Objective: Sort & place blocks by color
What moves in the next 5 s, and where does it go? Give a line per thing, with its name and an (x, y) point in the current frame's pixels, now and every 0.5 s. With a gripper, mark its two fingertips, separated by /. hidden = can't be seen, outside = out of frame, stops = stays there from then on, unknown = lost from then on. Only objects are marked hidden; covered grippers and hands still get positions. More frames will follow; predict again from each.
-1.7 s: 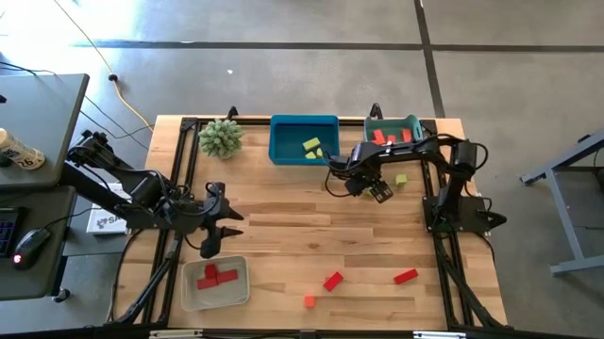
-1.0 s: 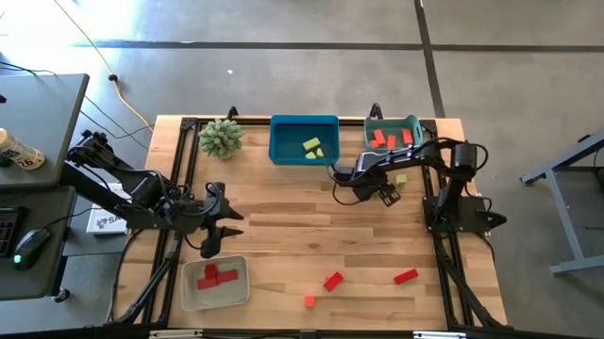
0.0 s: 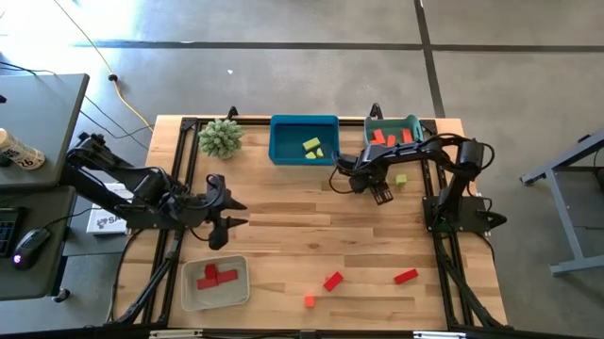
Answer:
long green block: hidden hidden hidden (322, 124) (323, 135) (326, 142) hidden (326, 142) stops
robot's left gripper: (247, 209)/(248, 220) (250, 192)/(253, 203) (251, 183)/(255, 193) (254, 186)/(258, 196) (255, 187)/(259, 197) (254, 184)/(258, 195) (252, 176)/(257, 186) (253, 180)/(257, 190) (253, 202)/(255, 212) (247, 224)/(247, 234) (241, 234)/(241, 244)
robot's right gripper: (378, 188)/(376, 183) (364, 184)/(363, 179) (322, 153)/(321, 147) (318, 130)/(321, 126) (316, 140)/(321, 133) (310, 152)/(316, 144) (303, 200)/(307, 189) (305, 242)/(311, 230) (320, 274)/(323, 259) (338, 282)/(335, 267) (340, 283)/(334, 269)

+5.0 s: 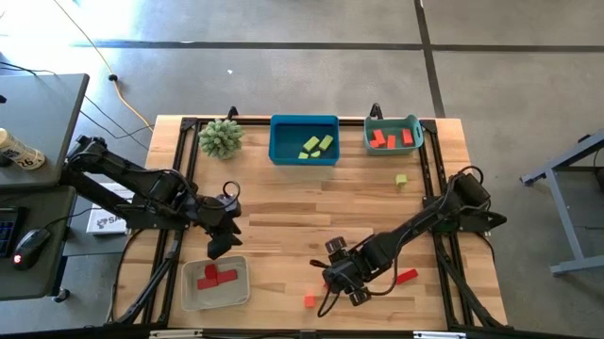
long red block: (333, 281) (333, 281) (333, 281) (332, 283) (319, 284) (295, 273) (281, 251) (275, 245) (271, 240) stops
robot's left gripper: (241, 234)/(241, 244) (239, 232)/(243, 245) (242, 233)/(246, 246) (242, 233)/(246, 246) (251, 236)/(253, 250) (264, 239)/(261, 254) (270, 239)/(264, 256) (271, 237)/(266, 253) (271, 235)/(267, 251) stops
robot's right gripper: (340, 283)/(334, 269) (340, 284)/(333, 271) (340, 285)/(333, 273) (340, 289)/(336, 281) (324, 289)/(323, 282) (300, 279)/(300, 271) (285, 258)/(287, 251) (277, 254)/(280, 247) (272, 248)/(275, 241) (273, 249)/(275, 242) (272, 256)/(275, 245)

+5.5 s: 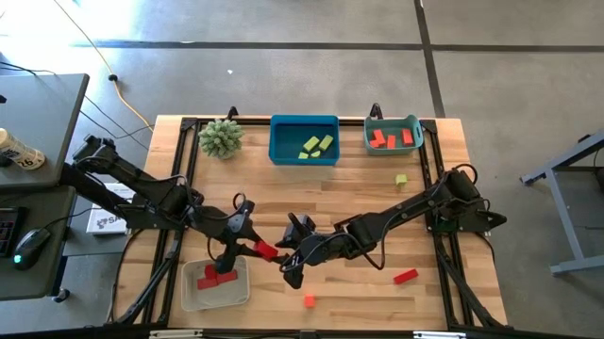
long red block: (266, 250) (264, 252) (250, 260) (222, 278) (220, 282) (218, 286) (223, 288) (227, 290) stops
robot's left gripper: (264, 246)/(262, 254) (264, 247)/(261, 254) (250, 254)/(248, 262) (220, 274)/(217, 281) (215, 282)/(213, 289) (212, 282)/(210, 294) (213, 285)/(211, 301) (215, 288)/(213, 304) (215, 288)/(213, 304) (220, 285)/(218, 301) (242, 264)/(238, 281)
robot's right gripper: (272, 257)/(276, 246) (273, 263)/(276, 252) (273, 264)/(276, 253) (273, 265)/(276, 253) (275, 269)/(278, 257) (285, 289)/(287, 274) (294, 305)/(294, 288) (305, 310)/(304, 294) (309, 311)/(308, 295) (308, 306)/(308, 299) (301, 294)/(302, 287)

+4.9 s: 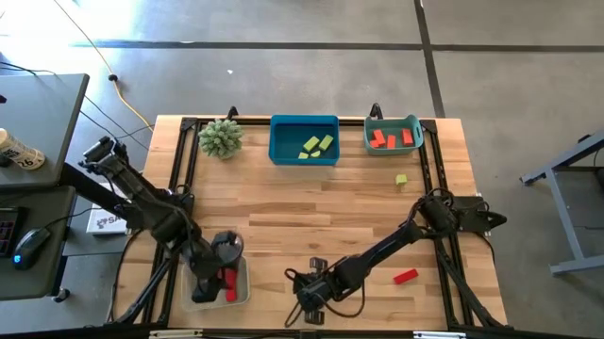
robot's left gripper: (237, 273)/(232, 289) (257, 231)/(254, 248) (264, 189)/(266, 205) (264, 152)/(270, 167) (257, 133)/(266, 145) (255, 128)/(264, 140) (258, 124)/(267, 136) (257, 123)/(267, 135) (256, 119)/(265, 132) (256, 113)/(266, 126) (253, 109)/(262, 121)
robot's right gripper: (304, 299)/(304, 292) (293, 263)/(295, 256) (303, 203)/(306, 196) (331, 150)/(335, 144) (363, 126)/(368, 121) (387, 131)/(392, 127) (387, 132)/(394, 130) (390, 130)/(398, 128) (382, 132)/(394, 131) (377, 145)/(389, 142) (401, 159)/(414, 154)

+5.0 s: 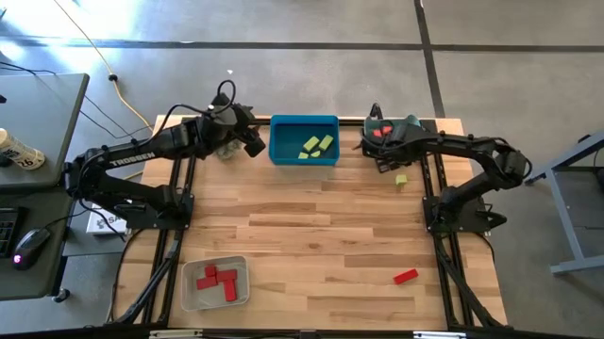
green cube: (401, 180) (401, 180) (401, 180) (401, 180) hidden hidden hidden (338, 104) hidden hidden hidden
robot's left gripper: (253, 109)/(262, 121) (251, 104)/(261, 116) (250, 101)/(260, 112) (250, 101)/(260, 112) (250, 101)/(260, 112) (250, 101)/(260, 112) (249, 101)/(261, 112) (248, 108)/(260, 118) (248, 126)/(258, 135) (251, 131)/(261, 140) (251, 131)/(261, 140)
robot's right gripper: (401, 159)/(414, 154) (409, 168)/(422, 166) (398, 174)/(411, 175) (396, 174)/(410, 175) (394, 179)/(406, 181) (379, 175)/(384, 175) (349, 126)/(353, 124) (327, 109)/(331, 107) (319, 141)/(323, 138) (319, 144)/(326, 138) (315, 145)/(323, 137)

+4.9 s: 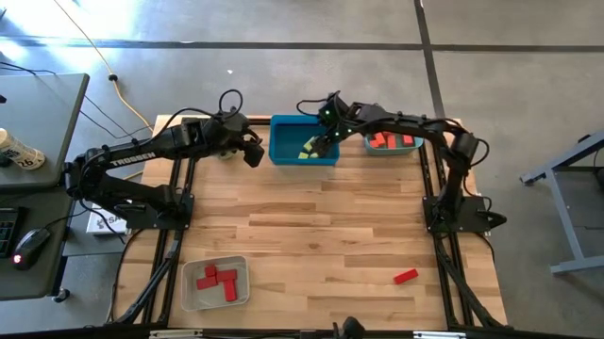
long red block: (406, 276) (406, 276) (406, 276) hidden hidden hidden hidden hidden hidden (337, 252) (317, 217)
robot's left gripper: (251, 131)/(261, 140) (251, 131)/(261, 140) (257, 140)/(265, 150) (261, 148)/(268, 160) (264, 155)/(271, 167) (268, 168)/(275, 179) (270, 178)/(276, 189) (270, 181)/(277, 191) (271, 187)/(278, 196) (280, 196)/(284, 206) (281, 200)/(287, 207)
robot's right gripper: (315, 144)/(324, 136) (327, 164)/(334, 154) (351, 205)/(356, 192) (376, 247)/(377, 231) (392, 266)/(390, 250) (399, 283)/(394, 267) (412, 287)/(406, 271) (412, 282)/(408, 272) (405, 280)/(405, 275) (348, 267)/(350, 263) (315, 221)/(317, 216)

